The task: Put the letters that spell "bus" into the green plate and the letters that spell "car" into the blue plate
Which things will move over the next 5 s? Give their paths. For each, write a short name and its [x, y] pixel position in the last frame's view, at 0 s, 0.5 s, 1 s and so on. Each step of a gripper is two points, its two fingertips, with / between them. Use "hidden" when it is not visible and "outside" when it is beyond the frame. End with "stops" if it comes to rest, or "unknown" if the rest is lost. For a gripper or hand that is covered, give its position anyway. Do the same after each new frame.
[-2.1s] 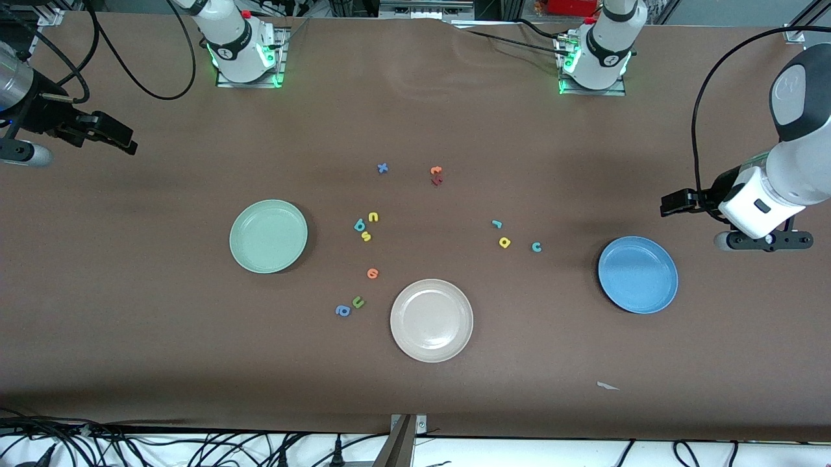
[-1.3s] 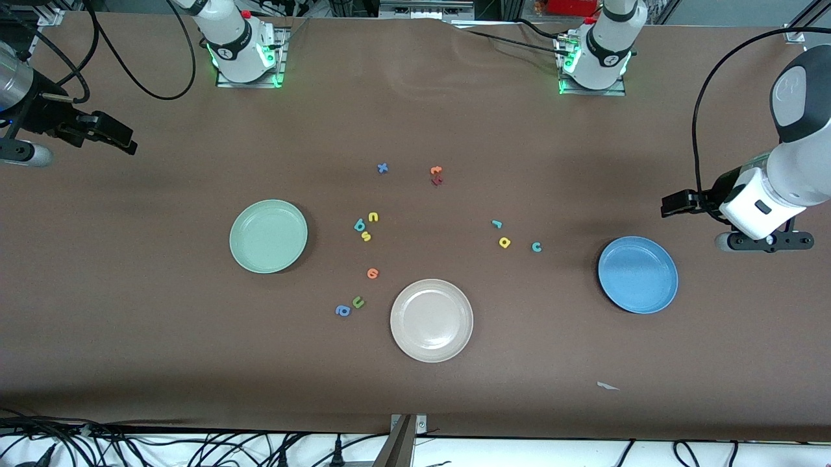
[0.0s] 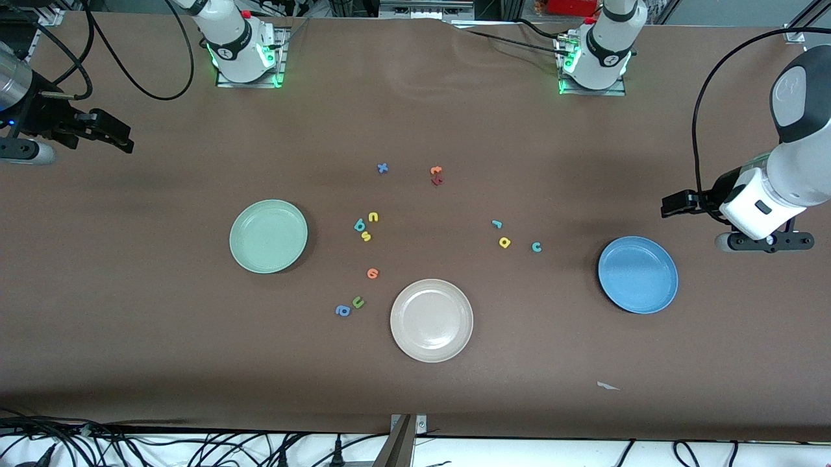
robot's right gripper: [78, 144]/[129, 148] [78, 144]/[129, 148] [78, 144]/[129, 148] [81, 142]/[132, 145] [83, 142]/[134, 145] [90, 145]/[140, 148] [105, 150]/[155, 152] [202, 178]/[248, 179] [301, 187]/[338, 203] [354, 206]/[378, 228] [364, 214]/[381, 234]

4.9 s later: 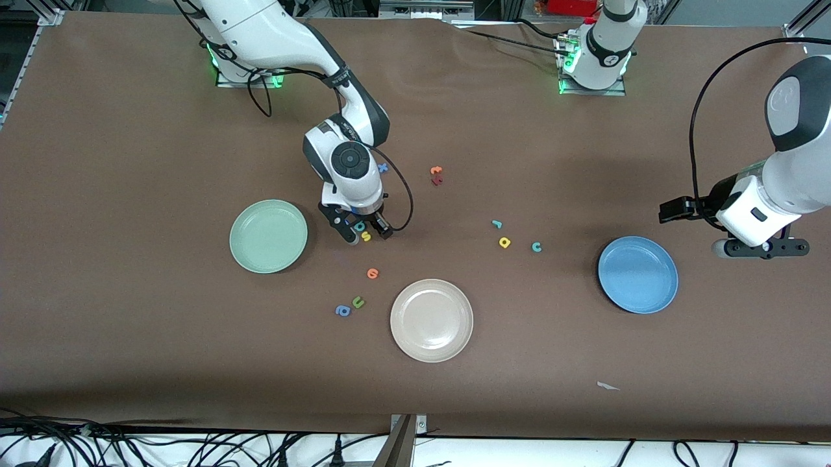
robot's left gripper: [662, 218]/[707, 218] [660, 221]/[705, 220] [656, 231]/[700, 230] [650, 242]/[693, 242] [633, 263]/[673, 262] [600, 262]/[638, 262] [558, 262]/[595, 260] [529, 252]/[561, 248] [520, 239]/[550, 236] [521, 238]/[547, 235] [522, 243]/[541, 241]
robot's right gripper: [364, 214]/[382, 234] [365, 211]/[380, 229] [368, 211]/[382, 227] [367, 213]/[380, 228] [370, 218]/[376, 226] [369, 219]/[375, 227] [329, 220]/[337, 227] [258, 220]/[269, 226] [248, 211]/[273, 223] [295, 212]/[325, 227] [331, 216]/[364, 217]

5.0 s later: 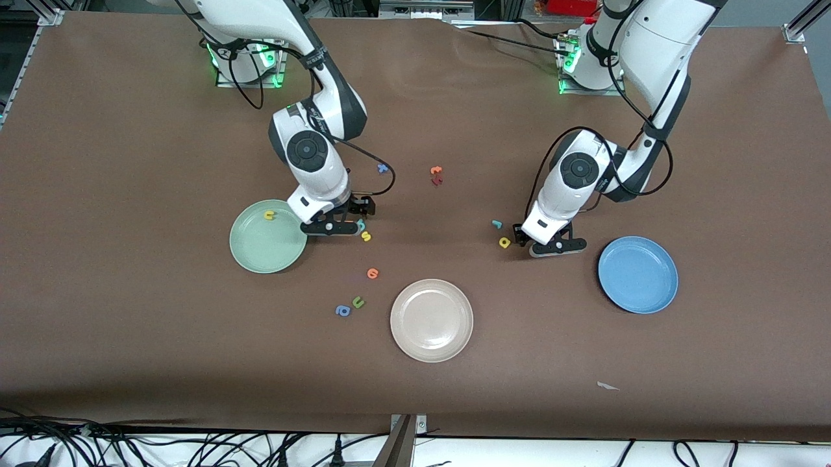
teal letter b: [360, 226] hidden hidden hidden hidden hidden hidden [274, 232] stops
robot's right gripper: [330, 216]/[364, 217] [349, 221]/[370, 221] [351, 226]/[369, 225] [355, 227]/[365, 226] [334, 229]/[345, 228] [265, 229]/[277, 226] [266, 223]/[300, 219] [331, 231]/[361, 227] [350, 237]/[372, 233] [356, 238]/[373, 234] [361, 237]/[370, 236]

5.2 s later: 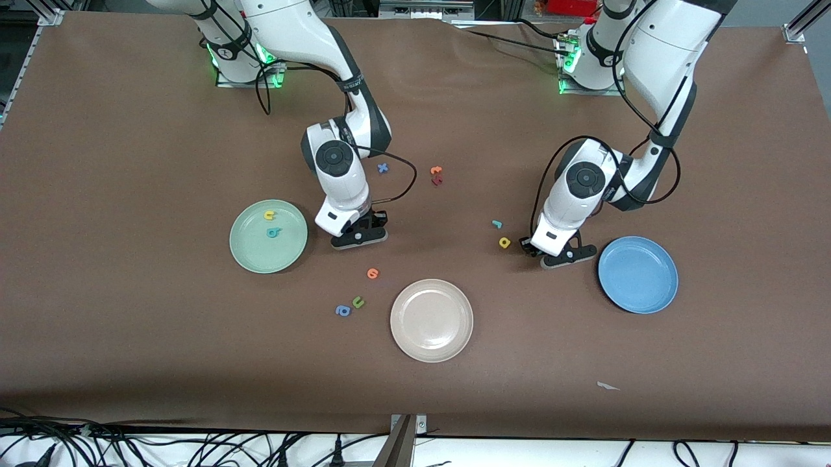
robot's left gripper: [532, 253]/[541, 251] [558, 257]/[568, 255] [615, 270]/[625, 270] [618, 271]/[650, 272] [619, 275]/[656, 277] stops
robot's right gripper: [360, 238]/[369, 236] [310, 245]/[319, 243] [244, 224]/[264, 220] [251, 221]/[287, 215] [212, 221]/[255, 219] [147, 191]/[197, 192] [142, 187]/[195, 190] [118, 181]/[172, 182] [101, 183]/[152, 182] [80, 168]/[131, 168] [76, 158]/[128, 159]

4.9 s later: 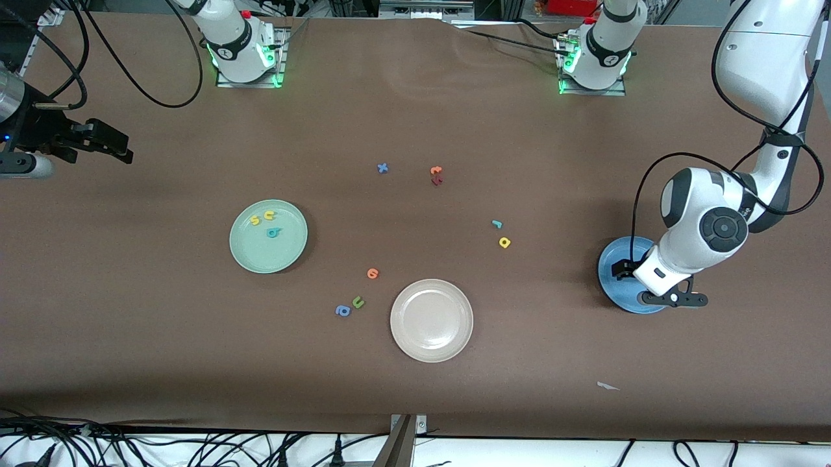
robot's left gripper: [620, 276]/[657, 278] [619, 276]/[657, 278] [618, 276]/[656, 278] [618, 276]/[656, 278] [607, 275]/[645, 277] [581, 265]/[619, 267] [512, 247]/[549, 245] [484, 246]/[518, 243] [481, 246]/[514, 243] [485, 246]/[515, 244] [490, 245]/[511, 243]
robot's right gripper: [77, 158]/[128, 159] [69, 157]/[121, 158] [71, 158]/[122, 160] [67, 158]/[120, 160] [67, 158]/[119, 160] [56, 153]/[109, 157] stops

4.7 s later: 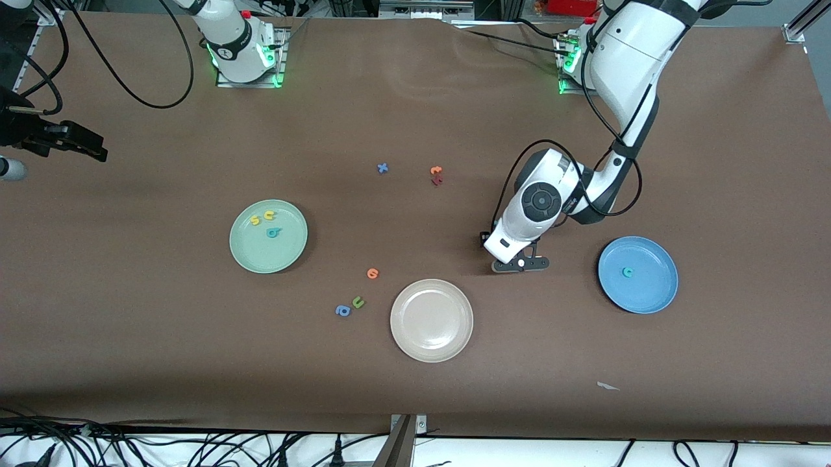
robot's left gripper: [487, 245]/[514, 244] [493, 245]/[508, 244] [495, 245]/[506, 245] [535, 259]/[546, 258] [583, 267]/[595, 267] [633, 274]/[646, 274] [590, 272]/[626, 272] [512, 242]/[547, 238] [483, 219]/[515, 213] [485, 215]/[510, 210] [487, 219]/[505, 215]

